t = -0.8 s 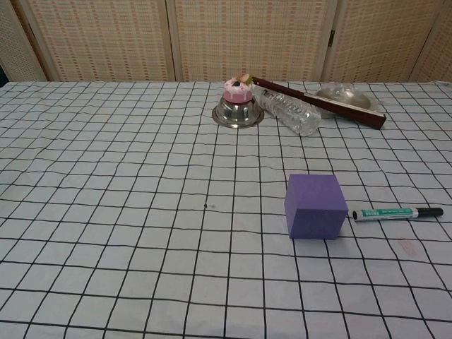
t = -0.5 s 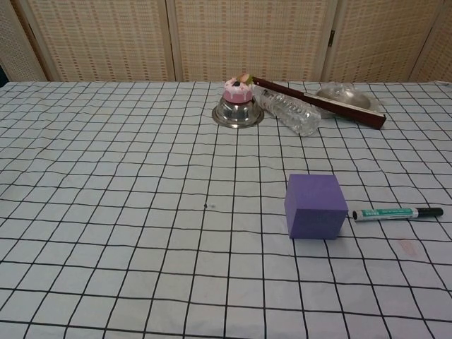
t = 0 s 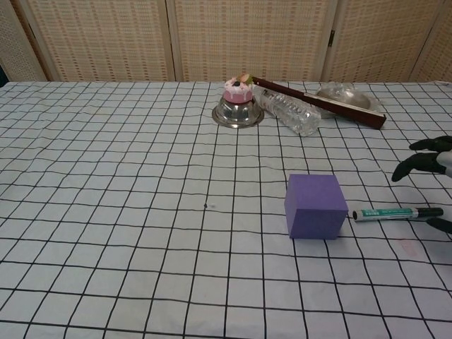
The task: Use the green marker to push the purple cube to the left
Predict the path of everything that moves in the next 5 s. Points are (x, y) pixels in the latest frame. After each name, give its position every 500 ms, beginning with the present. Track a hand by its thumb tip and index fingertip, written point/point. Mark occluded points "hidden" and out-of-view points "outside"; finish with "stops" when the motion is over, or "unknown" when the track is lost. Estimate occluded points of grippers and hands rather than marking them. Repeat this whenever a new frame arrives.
purple cube: (315, 206) (315, 206) (315, 206) (315, 206) (315, 206) (300, 206) (256, 206) (201, 206) (178, 198) (171, 193) (136, 193)
green marker with black cap: (398, 214) (400, 215) (408, 222) (416, 226) (411, 211) (378, 200) (324, 198) (266, 203) (243, 200) (235, 190) (200, 187)
five-fingered robot hand: (427, 221)/(394, 179) (395, 230)/(381, 208) (397, 234)/(390, 215) (401, 236)/(400, 220) (396, 219)/(396, 203) (360, 209)/(360, 194) (309, 209)/(307, 194) (253, 213)/(251, 198) (230, 210)/(228, 195) (221, 200)/(220, 185) (186, 197)/(186, 182)

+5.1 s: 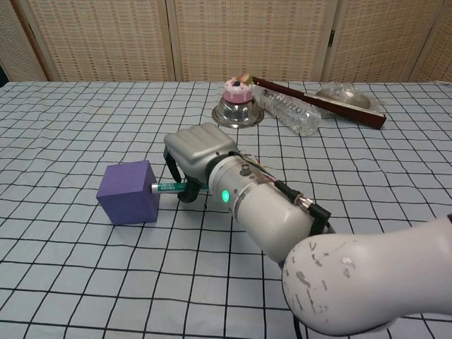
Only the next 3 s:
purple cube: (129, 193) (95, 196) (73, 199) stops
green marker with black cap: (193, 186) (157, 189) (133, 194) (182, 174) (359, 185) (335, 184) (328, 179)
five-fingered robot hand: (179, 196)/(179, 182) (145, 199)/(145, 184) (124, 204)/(123, 189) (171, 184)/(171, 169) (341, 194)/(340, 179) (382, 203)/(345, 136) outside

